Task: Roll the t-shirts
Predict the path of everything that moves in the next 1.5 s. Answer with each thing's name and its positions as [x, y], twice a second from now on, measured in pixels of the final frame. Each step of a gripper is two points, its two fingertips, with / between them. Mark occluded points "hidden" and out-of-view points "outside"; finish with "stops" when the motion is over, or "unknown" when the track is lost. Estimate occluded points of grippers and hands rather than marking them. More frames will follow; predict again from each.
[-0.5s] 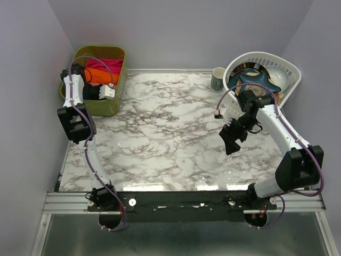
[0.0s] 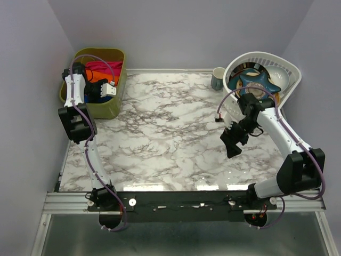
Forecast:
robot's left gripper: [102, 95]/[102, 109] [100, 89]/[99, 105] [92, 80]/[93, 98] [116, 81]/[130, 99]
robot's right gripper: [228, 156]/[234, 144] [230, 158]/[234, 145] [228, 153]/[232, 140] [226, 124]/[239, 110]

